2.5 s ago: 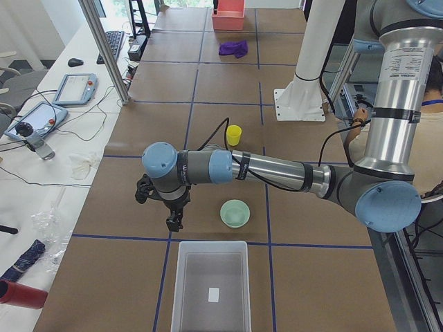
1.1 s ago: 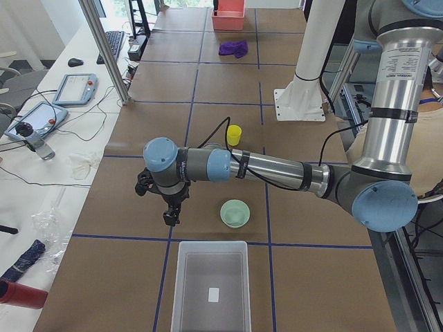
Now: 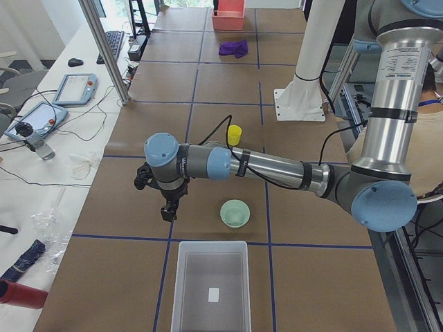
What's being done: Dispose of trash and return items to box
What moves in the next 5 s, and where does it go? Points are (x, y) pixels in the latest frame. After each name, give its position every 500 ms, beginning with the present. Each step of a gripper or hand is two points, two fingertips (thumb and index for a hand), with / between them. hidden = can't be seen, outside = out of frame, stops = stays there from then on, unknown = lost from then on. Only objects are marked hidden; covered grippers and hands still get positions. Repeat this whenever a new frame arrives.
yellow cup: (234, 135) (234, 135) (234, 135) (234, 135) (234, 135) (234, 135) (234, 135) (234, 135) (234, 135) (234, 135) (226, 129)
robot's left gripper: (174, 218)/(184, 195) (174, 218)/(184, 196) (170, 215)/(182, 193) (170, 212)/(182, 190) (186, 176)/(196, 158) (209, 150)/(213, 134) (227, 146)/(227, 131) (232, 147)/(231, 133) (232, 149)/(231, 135) (231, 145)/(231, 140) (229, 132)/(229, 132)

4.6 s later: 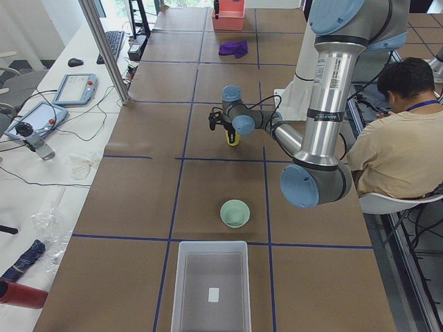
yellow cup: (234, 135) (225, 129) (216, 128) (203, 199) hidden hidden hidden hidden (217, 270) stops
person's hand: (381, 116)/(377, 117) outside outside (381, 117)/(377, 118) (381, 114)/(375, 117) (380, 111)/(373, 115) (380, 110)/(372, 115) (379, 110)/(371, 116) (376, 112)/(369, 116) (374, 110)/(367, 114) (372, 108)/(366, 112)
robot's left gripper: (231, 145)/(231, 141) (228, 131)/(228, 130) (212, 145)/(212, 145) (195, 221)/(195, 220) (196, 267)/(196, 266) (208, 280)/(208, 279) (214, 278)/(214, 277) (215, 278)/(215, 277) (214, 279)/(215, 276) (205, 283)/(215, 261) (194, 267)/(206, 243)
robot's right gripper: (217, 21)/(217, 17) (218, 23)/(216, 18) (219, 27)/(217, 23) (220, 28)/(218, 24) (220, 29)/(218, 24) (221, 29)/(219, 25) (221, 30)/(219, 26) (221, 31)/(219, 27) (221, 31)/(219, 27) (221, 34)/(219, 30) (226, 44)/(226, 41)

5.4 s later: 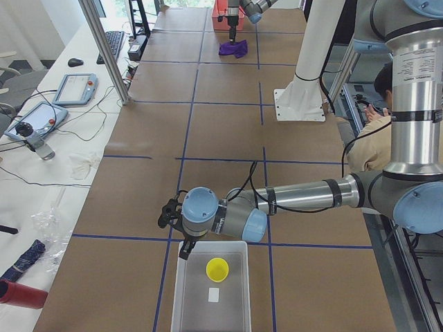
purple cloth: (233, 48) (233, 48) (233, 48) (233, 49) (230, 42) (223, 25) (221, 15) (224, 12) (228, 7) stops
robot's left gripper: (187, 252)/(198, 229) (182, 238)/(193, 215) (180, 228)/(188, 204) (178, 222)/(184, 197) (178, 212)/(186, 189) (181, 206)/(190, 185) (184, 202)/(192, 182) (187, 204)/(194, 184) (188, 204)/(195, 184) (189, 203)/(196, 184) (202, 203)/(207, 184)
robot's right gripper: (232, 47)/(234, 45) (236, 50)/(239, 47) (239, 51)/(241, 49) (241, 52)/(241, 52) (236, 46)/(236, 46) (226, 17)/(226, 17) (223, 2)/(223, 2) (228, 2)/(228, 2) outside stops

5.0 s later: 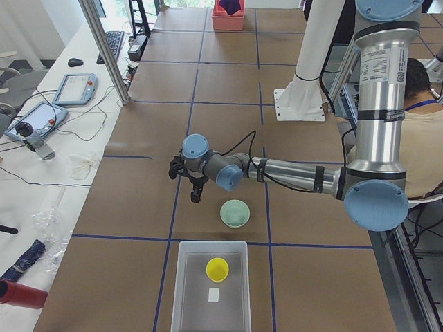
light green bowl: (235, 214) (235, 214) (235, 214) (235, 214) (235, 214) (235, 214) (235, 215) (223, 199) (195, 248) (180, 289) (183, 306)
person's hand: outside outside outside outside outside outside outside (367, 112)/(361, 113) (371, 110)/(364, 113) (375, 106)/(367, 111) (377, 102)/(371, 109)
robot's left gripper: (201, 202)/(206, 183) (218, 208)/(221, 189) (233, 201)/(234, 183) (237, 205)/(238, 187) (236, 210)/(237, 194) (237, 210)/(237, 199) (234, 207)/(234, 206) (224, 189)/(224, 188) (195, 224)/(195, 223) (189, 290)/(189, 289) (191, 312)/(191, 311)
robot's right gripper: outside outside outside (223, 2)/outside (222, 5)/(223, 2) (222, 8)/(223, 5) (222, 9)/(224, 6) (223, 10)/(224, 7) (223, 12)/(224, 9) stops

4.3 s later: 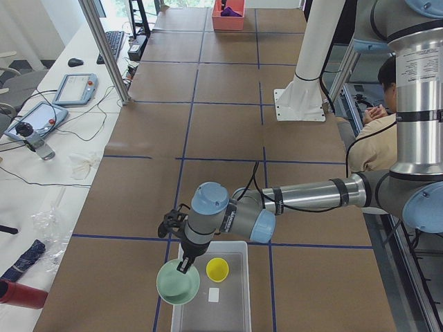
light green bowl: (178, 282) (182, 298) (185, 314) (189, 321) (194, 319) (198, 317) stops
person's hand: (374, 108)/(365, 112) (376, 104)/(369, 110) (378, 100)/(373, 108) (380, 98)/(375, 107) (382, 98)/(376, 107) (383, 98)/(377, 107) outside outside outside outside outside
robot's left gripper: (185, 267)/(186, 266) (191, 308)/(191, 307) (192, 312)/(192, 311) (197, 306)/(198, 306) (198, 305)/(198, 304) (194, 309)/(200, 294) (181, 268)/(191, 242) (184, 210)/(190, 186) (181, 189)/(189, 168) (190, 211)/(200, 189) (196, 227)/(205, 204)
robot's right gripper: (223, 12)/(224, 10) (223, 14)/(224, 11) (223, 14)/(224, 11) (223, 14)/(224, 11) (223, 14)/(224, 11) (223, 13)/(224, 11) (223, 15)/(224, 12) (223, 19)/(224, 16) (224, 21)/(224, 18) (225, 23)/(225, 20) (223, 19)/(221, 16)

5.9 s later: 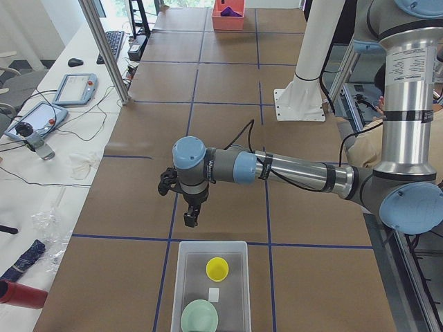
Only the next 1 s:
robot's left gripper: (194, 224)/(203, 202) (186, 216)/(196, 194) (186, 217)/(196, 195)

